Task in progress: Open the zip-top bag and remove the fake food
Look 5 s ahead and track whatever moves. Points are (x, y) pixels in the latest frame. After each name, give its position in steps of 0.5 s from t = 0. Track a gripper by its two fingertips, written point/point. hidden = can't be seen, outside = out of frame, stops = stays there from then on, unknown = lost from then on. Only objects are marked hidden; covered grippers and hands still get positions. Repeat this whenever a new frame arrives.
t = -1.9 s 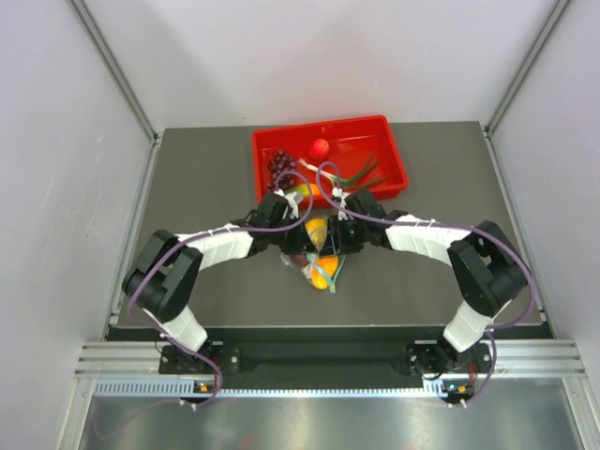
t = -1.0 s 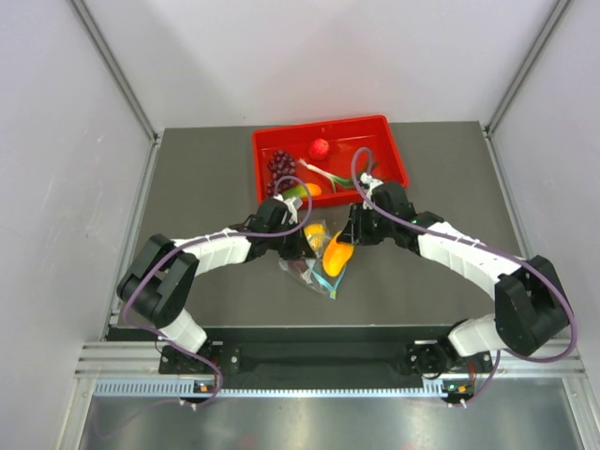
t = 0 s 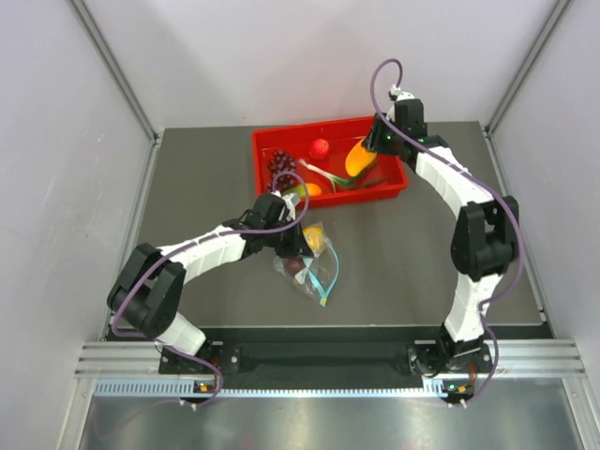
clear zip-top bag: (308, 263) (318, 257) (325, 252) stops
orange-yellow fake mango: (360, 157) (350, 146) (344, 139) stops
yellow fake lemon: (313, 240) (320, 237) (324, 235) (324, 235) (318, 238) (313, 243) (313, 242) (315, 242) (316, 238) (312, 240) (310, 243)
dark purple fake fruit: (295, 266) (306, 263) (312, 261) (313, 260) (312, 261) (314, 263) (318, 262) stops
robot's left gripper: (312, 255)/(312, 255) (314, 252)/(314, 252) (322, 240)/(322, 240) (325, 237)/(325, 237) (325, 238)/(325, 238) (325, 239)/(325, 239) (335, 237)/(335, 237) (322, 238)/(341, 237) (301, 246)/(318, 247) (300, 271)/(307, 271) (305, 274)/(309, 274)
robot's right gripper: (365, 145)/(376, 146) (357, 143)/(382, 144) (344, 217)/(356, 211) (332, 255)/(340, 251) (331, 249)/(343, 247) (334, 241)/(347, 242) (330, 249)/(343, 247) (331, 249)/(345, 247) (332, 249)/(346, 247) (328, 254)/(341, 252) (317, 266)/(331, 261)

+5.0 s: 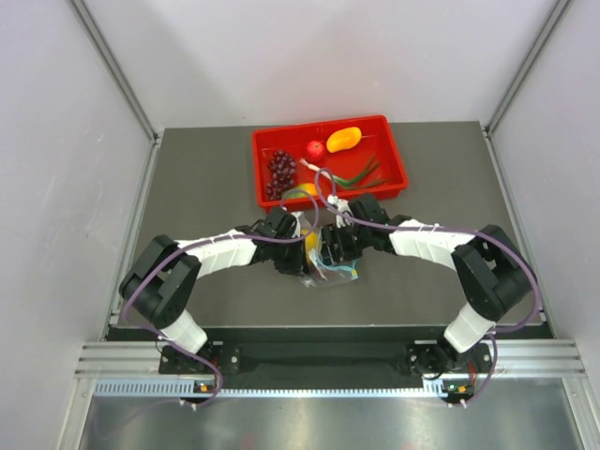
dark purple fake fruit: (319, 264) (326, 262) (332, 258) (345, 243) (359, 203) (372, 164) (375, 177) (379, 181) stops
robot's left gripper: (305, 274)/(309, 274) (306, 274)/(310, 274) (305, 273)/(309, 273) (305, 273)/(309, 273) (304, 272)/(308, 271) (304, 272)/(308, 272) (300, 265)/(317, 264) (295, 251)/(316, 253) (292, 259)/(312, 260) (298, 259)/(311, 260) (306, 260)/(310, 261)
robot's right gripper: (317, 265)/(331, 261) (318, 274)/(330, 268) (324, 262)/(336, 256) (351, 257)/(365, 251) (390, 208)/(406, 206) (374, 165)/(389, 165) (364, 157)/(390, 156) (370, 189)/(395, 187) (348, 243)/(369, 236) (351, 247)/(371, 242) (338, 254)/(356, 249)

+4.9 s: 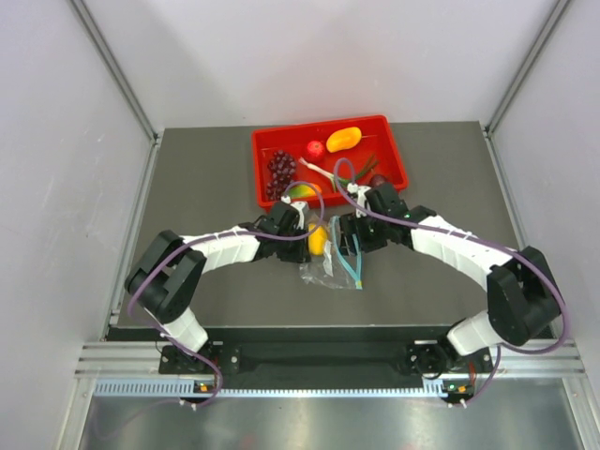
clear zip-top bag: (332, 255) (338, 257) (338, 259) (337, 261) (334, 261) (333, 261) (330, 262) (327, 267) (323, 271) (323, 271) (322, 279)
yellow fake lemon: (317, 240) (321, 243) (321, 244) (321, 243) (322, 240) (323, 241) (324, 250) (320, 259) (318, 266) (326, 277) (326, 285)
robot's left gripper: (305, 260)/(310, 261) (316, 265)/(316, 265) (307, 268)/(320, 271) (300, 247)/(316, 248) (303, 239)/(320, 238) (311, 232)/(326, 231) (320, 234)/(321, 234) (316, 247)/(316, 247) (322, 251)/(322, 251) (326, 259)/(326, 259) (326, 260)/(326, 260)
robot's right gripper: (340, 253)/(358, 248) (326, 252)/(343, 246) (331, 255)/(348, 250) (337, 260)/(354, 255) (341, 260)/(358, 256) (341, 259)/(357, 255) (340, 262)/(356, 258) (333, 263)/(347, 260) (324, 271)/(340, 267) (315, 268)/(331, 264) (318, 289)/(332, 280)

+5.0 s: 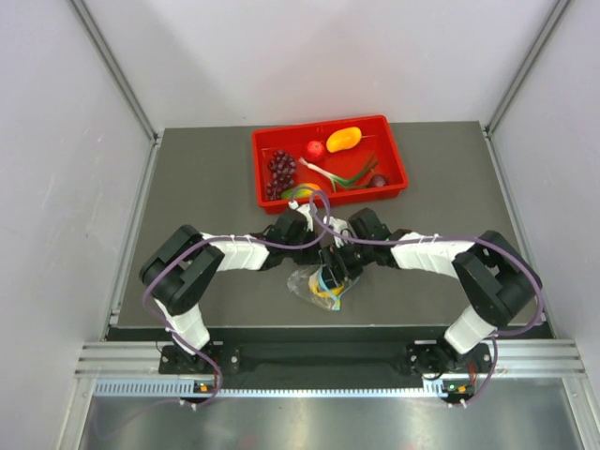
yellow fake lemon: (326, 285) (328, 284) (348, 266) (370, 250) (384, 191) (374, 153) (368, 143) stops
small tan food ball: hidden hidden hidden hidden hidden (335, 296) (334, 286) (332, 284) (330, 281) (327, 278) (323, 274)
robot's left gripper: (326, 260)/(326, 260) (324, 260)/(324, 260) (319, 258)/(319, 258) (313, 257)/(313, 257) (314, 250)/(314, 250) (315, 249)/(315, 249) (314, 253)/(314, 253) (313, 254)/(313, 254) (313, 257)/(313, 257) (312, 256)/(312, 256) (308, 254)/(308, 254)
robot's right gripper: (318, 289)/(332, 280) (322, 289)/(334, 280) (340, 272)/(354, 262) (367, 259)/(384, 251) (375, 190)/(393, 187) (362, 161)/(388, 159) (369, 173)/(396, 171) (363, 255)/(384, 248) (345, 269)/(364, 262) (339, 276)/(353, 268) (334, 281)/(345, 275)

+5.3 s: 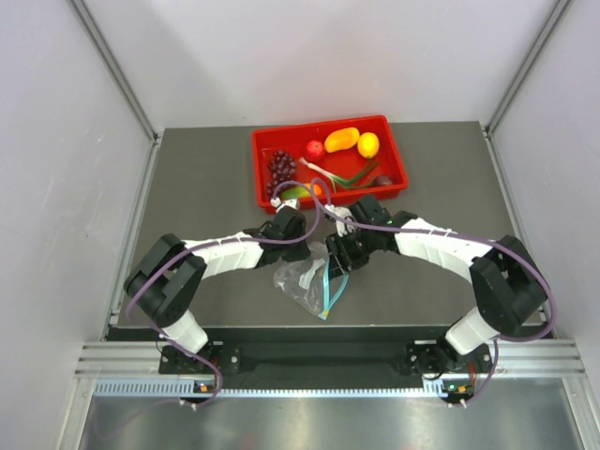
clear zip-top bag: (311, 278) (317, 279) (319, 279) (320, 279) (321, 279) (317, 274) (316, 265) (316, 260) stops
robot's left gripper: (309, 254)/(309, 254) (312, 258)/(312, 258) (314, 258)/(314, 258) (314, 258)/(314, 258) (314, 257)/(314, 257) (308, 254)/(308, 254) (301, 244)/(301, 244) (297, 239)/(298, 239) (296, 238)/(296, 238) (285, 242)/(299, 238) (260, 242)/(290, 236)
robot's right gripper: (328, 278)/(338, 273) (324, 276)/(334, 271) (321, 275)/(331, 270) (321, 273)/(330, 267) (323, 269)/(327, 267) (340, 264)/(344, 262) (363, 244)/(367, 243) (382, 191)/(387, 190) (350, 156)/(373, 154) (357, 168)/(384, 165) (377, 187)/(406, 183)

